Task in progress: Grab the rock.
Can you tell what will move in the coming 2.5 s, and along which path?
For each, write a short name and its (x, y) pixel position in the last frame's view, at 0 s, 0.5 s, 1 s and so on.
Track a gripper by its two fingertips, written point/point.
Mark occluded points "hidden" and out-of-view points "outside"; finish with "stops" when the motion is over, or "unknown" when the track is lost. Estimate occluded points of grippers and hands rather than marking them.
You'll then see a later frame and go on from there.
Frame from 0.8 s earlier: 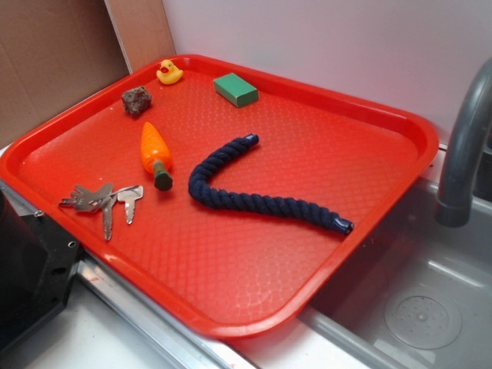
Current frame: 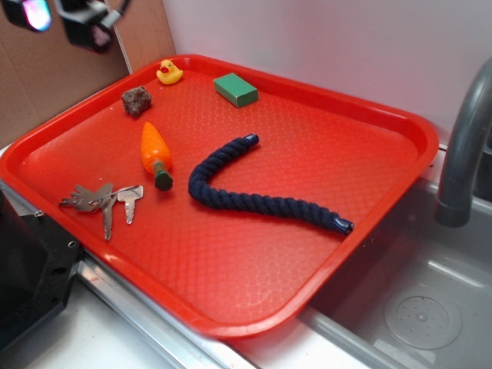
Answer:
brown rock: (136, 101) (136, 101) (136, 101) (138, 101) (135, 106) (110, 35)
robot's right gripper: (39, 38)/(89, 54) (67, 78)/(121, 80) (108, 95)/(157, 96) (110, 109)/(157, 110) (126, 108)/(159, 110) (109, 57)/(140, 61)

